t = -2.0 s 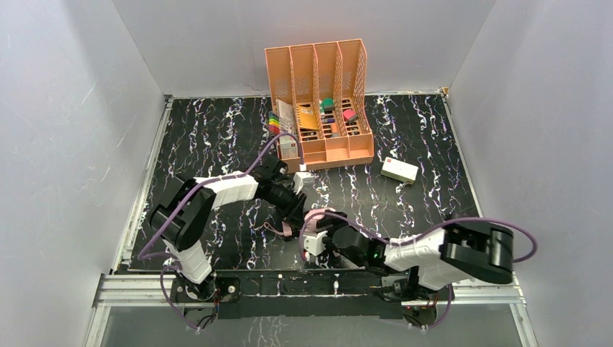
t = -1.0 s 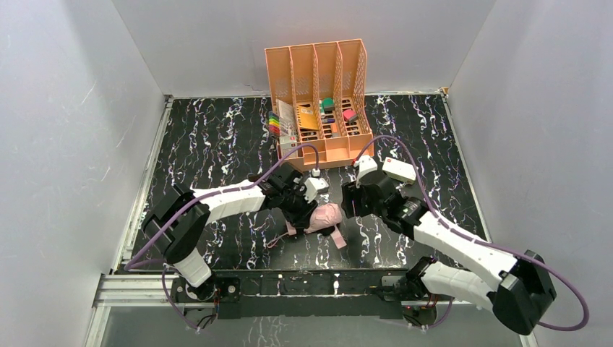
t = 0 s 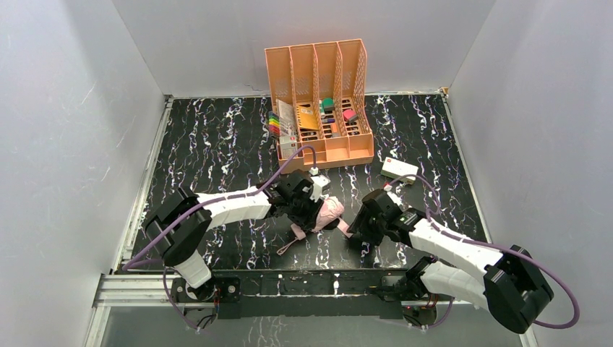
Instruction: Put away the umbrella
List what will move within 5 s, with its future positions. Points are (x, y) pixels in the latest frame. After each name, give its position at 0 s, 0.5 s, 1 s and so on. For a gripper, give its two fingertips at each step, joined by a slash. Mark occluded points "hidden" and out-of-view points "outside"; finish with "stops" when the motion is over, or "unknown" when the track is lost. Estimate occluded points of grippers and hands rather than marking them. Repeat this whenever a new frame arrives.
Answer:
robot's left gripper: (308, 222)/(313, 226) (308, 222)/(314, 225) (308, 219)/(313, 224) (308, 211)/(310, 218) (310, 207)/(311, 215) (310, 207)/(311, 214) (311, 207)/(312, 214) (311, 208)/(313, 216) (304, 198)/(310, 217) (313, 200)/(316, 213) (316, 202)/(319, 215)
robot's right gripper: (349, 229)/(361, 237) (349, 223)/(359, 233) (349, 208)/(368, 212) (337, 192)/(355, 184) (329, 203)/(342, 193) (331, 207)/(343, 199) (332, 213)/(344, 208) stops

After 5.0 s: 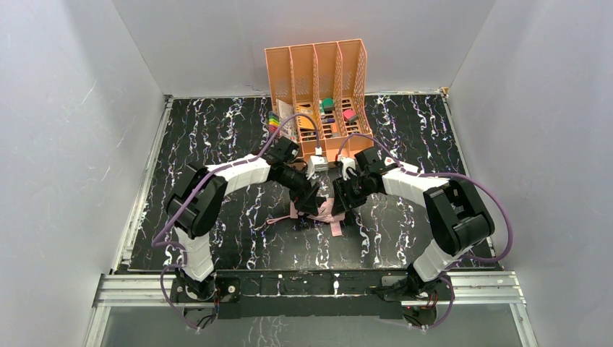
robot's left gripper: (315, 202)/(318, 215) (317, 203)/(321, 215) (317, 207)/(320, 215) (317, 211)/(321, 218) (316, 215)/(323, 220) stops
robot's right gripper: (332, 213)/(342, 209) (332, 213)/(341, 209) (332, 213)/(341, 209) (332, 209)/(348, 202) (349, 204)/(367, 208) (350, 219)/(366, 229) (349, 219)/(358, 229) (346, 213)/(353, 224) (349, 209)/(355, 217) (346, 210)/(352, 214) (343, 211)/(349, 211)

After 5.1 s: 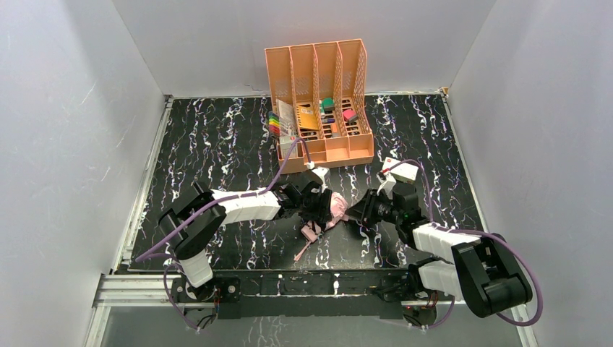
robot's right gripper: (346, 210)/(350, 211) (347, 217)/(351, 217) (350, 218)/(350, 218) (350, 223)/(350, 223) (350, 222)/(350, 222) (346, 214)/(346, 214) (342, 205)/(342, 205) (338, 202)/(338, 202) stops

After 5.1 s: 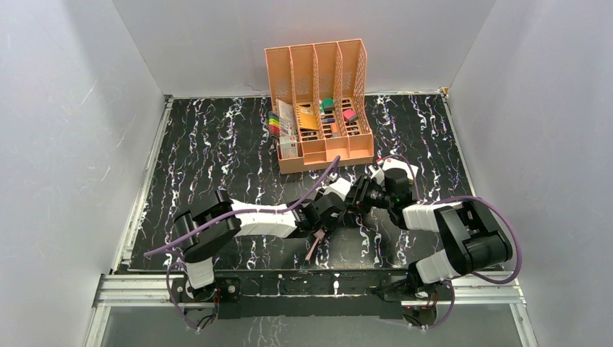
pink folded umbrella: (335, 212) (339, 232) (329, 230) (320, 221) (318, 220) (319, 220) (320, 220) (321, 217) (313, 203) stops
robot's left gripper: (326, 215)/(335, 221) (334, 234)/(341, 241) (327, 233)/(333, 241) (305, 207)/(317, 224) (283, 205)/(298, 217) (276, 212)/(276, 212) (292, 209)/(292, 209) (296, 210)/(296, 210) (282, 198)/(286, 199) (261, 184)/(285, 187) (232, 181)/(260, 180)
robot's right gripper: (334, 199)/(338, 203) (342, 191)/(348, 196) (353, 194)/(362, 198) (358, 203)/(369, 205) (361, 203)/(369, 205) (357, 214)/(360, 214) (349, 226)/(349, 226) (344, 222)/(345, 222) (335, 204)/(339, 204) (346, 184)/(364, 182) (363, 179)/(387, 172)

